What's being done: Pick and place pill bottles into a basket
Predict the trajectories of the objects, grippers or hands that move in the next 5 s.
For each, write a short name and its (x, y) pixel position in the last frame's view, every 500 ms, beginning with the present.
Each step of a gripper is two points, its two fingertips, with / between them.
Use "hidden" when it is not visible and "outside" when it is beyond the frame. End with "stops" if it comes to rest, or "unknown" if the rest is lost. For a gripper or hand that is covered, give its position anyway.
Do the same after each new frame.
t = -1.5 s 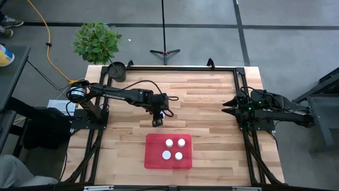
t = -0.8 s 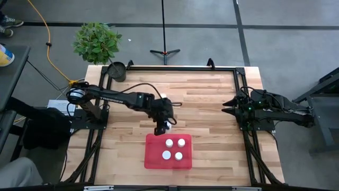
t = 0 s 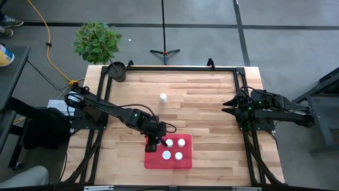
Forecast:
white pill bottle: (158, 142) hidden hidden hidden hidden hidden hidden hidden hidden (156, 157) (156, 157)
robot's left gripper: (159, 136)/(159, 143) (158, 140)/(158, 147) (157, 144)/(157, 152) (157, 148)/(158, 156) (156, 151)/(156, 159) (157, 152)/(157, 159) (157, 151)/(158, 162) (159, 149)/(159, 162) (162, 137)/(163, 151) (157, 114)/(161, 129) (135, 87)/(143, 99)

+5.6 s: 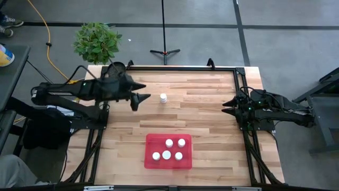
robot's left gripper: (146, 85)/(151, 95) (149, 79)/(153, 86) (151, 80)/(156, 87) (154, 78)/(156, 88) (156, 83)/(157, 93) (156, 86)/(157, 96) (162, 85)/(164, 96) (162, 89)/(163, 100) (162, 90)/(164, 101) (164, 91)/(166, 102) (164, 93)/(166, 103)

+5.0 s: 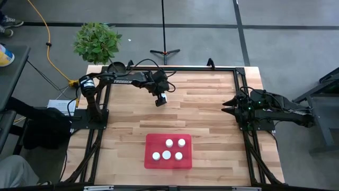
white pill bottle: (164, 98) (164, 98) (164, 98) (164, 98) (165, 97) (168, 93) (170, 98) (166, 114) (160, 135) hidden hidden
robot's left gripper: (164, 93)/(166, 103) (164, 94)/(166, 104) (164, 95)/(166, 105) (164, 97)/(166, 103) (165, 97)/(166, 102) (169, 91)/(170, 97) (172, 93)/(172, 98) (169, 112)/(168, 116) (162, 135)/(160, 140) (160, 139)/(158, 148) (160, 142)/(160, 151)

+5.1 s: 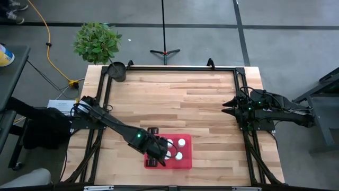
robot's left gripper: (159, 144)/(159, 152) (156, 138)/(157, 146) (158, 136)/(159, 144) (157, 138)/(158, 145) (155, 138)/(156, 145) (156, 139)/(157, 146) (157, 139)/(158, 146) (157, 140)/(158, 147) (161, 136)/(163, 149) (165, 129)/(167, 141) (165, 100)/(169, 111)

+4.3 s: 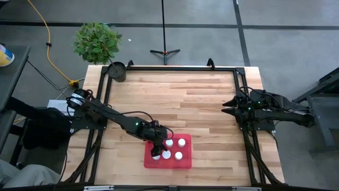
robot's left gripper: (163, 135)/(164, 148) (166, 113)/(170, 124) (161, 89)/(166, 99) (150, 81)/(154, 90) (136, 86)/(138, 92) (135, 94)/(136, 101) (136, 97)/(136, 103) (137, 98)/(135, 105) (138, 100)/(137, 106) (138, 99)/(139, 105) (137, 103)/(139, 110)
robot's right gripper: (221, 110)/(222, 105) (221, 110)/(222, 106) (221, 112)/(222, 107) (221, 111)/(222, 106) (220, 102)/(222, 97) (221, 95)/(222, 91) (221, 94)/(222, 90) (216, 103)/(215, 98) (215, 106)/(213, 101) (211, 110)/(211, 104) (211, 110)/(211, 104)

